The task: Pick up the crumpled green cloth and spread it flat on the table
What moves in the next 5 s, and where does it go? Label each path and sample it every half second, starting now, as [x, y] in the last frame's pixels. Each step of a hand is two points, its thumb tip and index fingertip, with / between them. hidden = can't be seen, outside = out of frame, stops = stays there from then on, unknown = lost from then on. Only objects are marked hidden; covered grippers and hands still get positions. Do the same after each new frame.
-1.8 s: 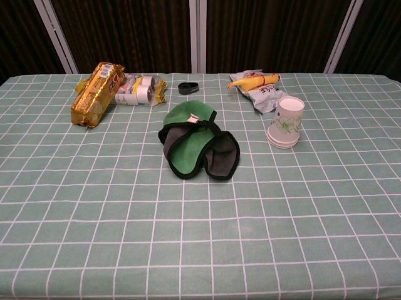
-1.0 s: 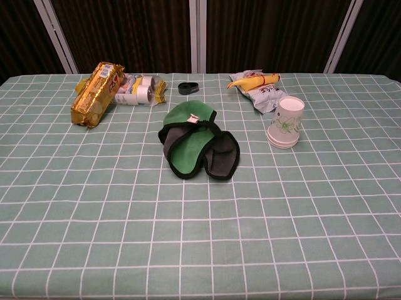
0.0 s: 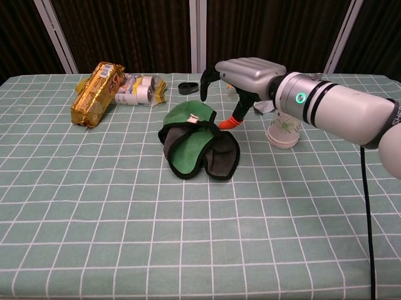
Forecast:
green cloth with black trim: [198, 141] [195, 142] [193, 140] [187, 126] [178, 96] [170, 81] [155, 79] [139, 72] [138, 73] [140, 76] [146, 62]
left robot hand: outside outside outside outside outside [51, 85]/[53, 56] [96, 89]/[89, 70] [106, 110]/[101, 80] [99, 116]/[98, 86] [75, 90]/[82, 69] [53, 48]/[56, 27]
right robot hand: [219, 126]/[203, 100] [198, 123]/[182, 101] [183, 108]/[175, 95] [172, 70]/[164, 62] [169, 16]/[157, 10] [161, 1]/[149, 0] [139, 1]/[128, 0] outside outside outside outside

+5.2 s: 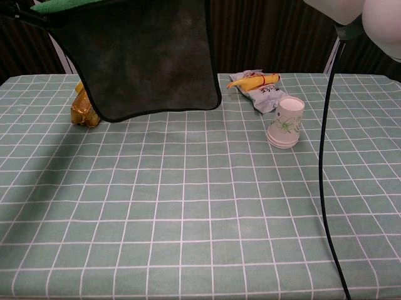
green cloth with black trim: [139, 52] [144, 79] [157, 127] [160, 160] [165, 167] [167, 183] [176, 193] [180, 199] stops
left robot hand: [48, 22]/[49, 5] [58, 57]/[61, 37] [73, 122]/[80, 103] [81, 163]/[96, 145] [95, 179]/[122, 148] [112, 171]/[128, 146] [107, 168]/[123, 146] [103, 164]/[120, 143] [95, 161]/[111, 139] [90, 161]/[106, 139] [73, 155]/[90, 122]
right robot hand: outside [205, 32]/[200, 25] [231, 96]/[228, 89] [239, 144]/[229, 136] [245, 159]/[232, 154] [249, 169]/[234, 165] [267, 206]/[251, 201] [270, 247]/[229, 186] [241, 220]/[208, 162] [227, 227]/[195, 175] [248, 193]/[214, 134]

